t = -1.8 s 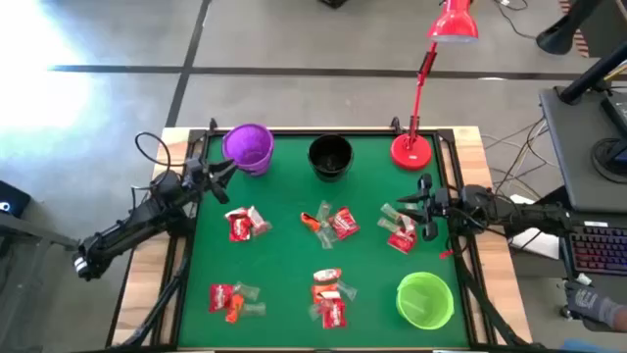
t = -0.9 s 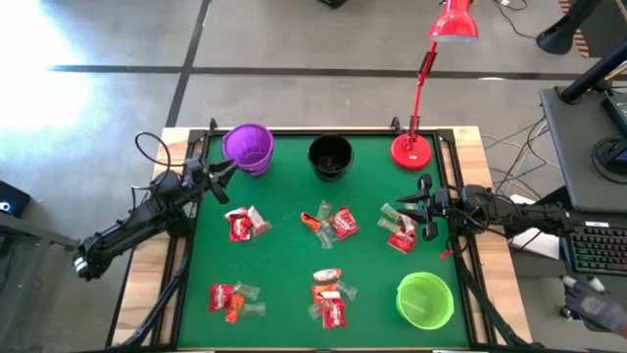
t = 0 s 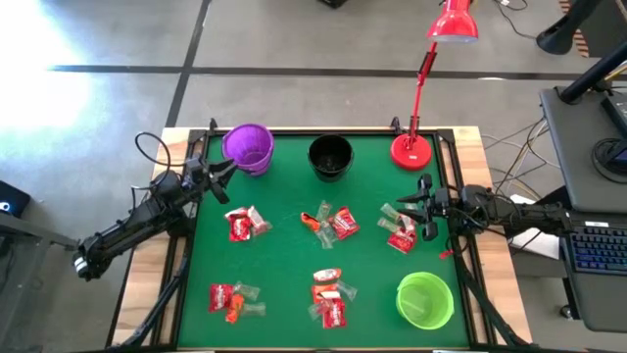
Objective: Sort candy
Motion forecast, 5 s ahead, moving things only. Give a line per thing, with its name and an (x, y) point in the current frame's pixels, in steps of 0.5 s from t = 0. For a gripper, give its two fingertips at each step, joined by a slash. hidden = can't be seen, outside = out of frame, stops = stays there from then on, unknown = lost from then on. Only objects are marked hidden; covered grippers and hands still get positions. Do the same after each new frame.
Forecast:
robot's right gripper: (394, 211)/(394, 204) (394, 211)/(394, 204) (394, 211)/(394, 204) (394, 211)/(394, 204) (397, 207)/(396, 199) (397, 206)/(396, 199) (397, 196)/(397, 189) stops

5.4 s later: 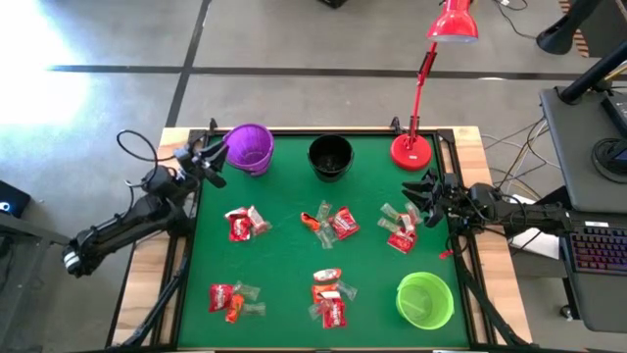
robot's left gripper: (226, 142)/(230, 146) (230, 140)/(234, 144) (224, 130)/(228, 134) (225, 131)/(229, 135) (225, 131)/(229, 135) (225, 135)/(229, 138) (220, 131)/(224, 135) (230, 150)/(232, 155) (229, 159)/(232, 165) stops
robot's right gripper: (397, 192)/(398, 187) (397, 192)/(398, 187) (398, 192)/(398, 186) (400, 181)/(402, 176) (399, 174)/(403, 168) (385, 167)/(390, 161) (383, 198)/(388, 189) (380, 214)/(386, 205) (381, 224)/(386, 214) (383, 229)/(389, 219) (385, 229)/(389, 222)

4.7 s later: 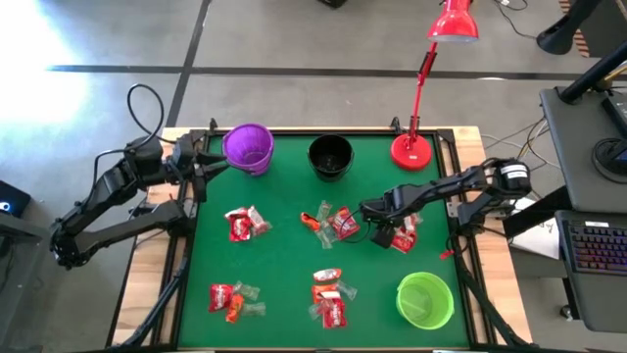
robot's left gripper: (229, 159)/(231, 165) (229, 159)/(231, 165) (229, 159)/(231, 165) (229, 159)/(231, 165) (229, 159)/(231, 165) (229, 159)/(231, 165) (229, 159)/(231, 165) (229, 159)/(231, 165) (228, 158)/(230, 164) (223, 162)/(226, 171) (219, 177)/(221, 183)
robot's right gripper: (385, 229)/(390, 220) (387, 227)/(389, 224) (383, 227)/(384, 226) (383, 233)/(383, 233) (401, 270)/(401, 270) (421, 297)/(421, 297) (420, 298)/(421, 298) (416, 301)/(423, 295) (404, 289)/(411, 284) (374, 248)/(381, 242) (367, 228)/(374, 222)

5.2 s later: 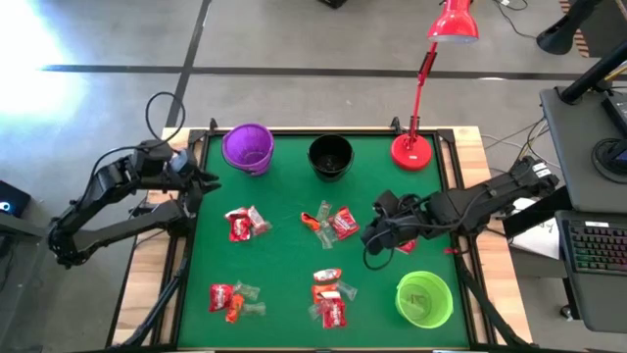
robot's left gripper: (220, 180)/(222, 186) (224, 200)/(227, 203) (222, 200)/(226, 202) (229, 209)/(231, 211) (242, 217)/(243, 221) (240, 221)/(244, 227) (234, 224)/(242, 226) (233, 221)/(242, 223) (237, 226)/(246, 228) (236, 227)/(240, 228) (240, 227)/(240, 227)

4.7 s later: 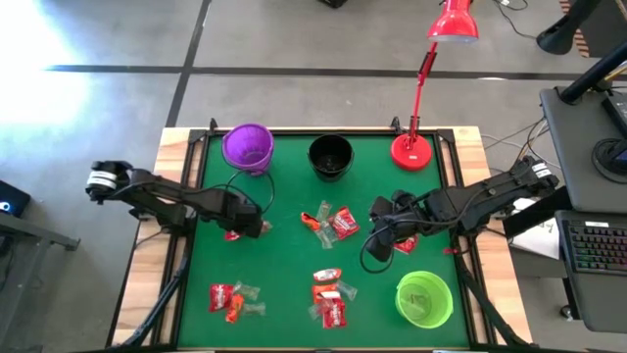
red candy packet: (235, 228) (231, 218) (230, 199) (232, 179) hidden hidden hidden hidden (253, 157) stops
robot's left gripper: (238, 227)/(239, 228) (238, 226)/(238, 226) (237, 194)/(237, 194) (242, 158)/(242, 158) (243, 143)/(243, 143) (252, 148)/(252, 148) (252, 148)/(254, 150) (248, 145)/(252, 148) (236, 137)/(240, 141) (224, 139)/(228, 143) (213, 158)/(217, 162)
robot's right gripper: (369, 231)/(373, 223) (369, 231)/(373, 223) (369, 229)/(373, 221) (366, 210)/(371, 202) (372, 180)/(378, 173) (378, 171)/(385, 165) (384, 169)/(391, 163) (382, 169)/(388, 163) (349, 189)/(353, 182) (333, 199)/(337, 192) (306, 211)/(309, 203)

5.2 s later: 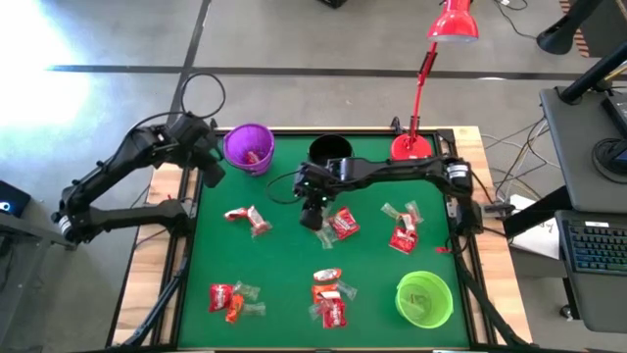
orange-wrapped candy: hidden hidden hidden (310, 221) (306, 219) hidden hidden hidden (334, 163) hidden (335, 160)
robot's left gripper: (213, 159)/(217, 164) (215, 147)/(218, 151) (214, 146)/(218, 150) (215, 146)/(218, 150) (215, 146)/(218, 150) (215, 146)/(218, 151) (215, 146)/(218, 151) (215, 146)/(218, 151) (222, 155)/(224, 160) (235, 169)/(237, 178) (264, 191)/(264, 201)
robot's right gripper: (303, 214)/(305, 205) (307, 217)/(310, 208) (308, 221)/(311, 212) (310, 223)/(313, 214) (307, 219)/(307, 219) (303, 189)/(303, 189) (324, 160)/(324, 160) (332, 151)/(334, 147) (333, 148)/(338, 142) (346, 141)/(352, 135) (360, 130)/(367, 123)

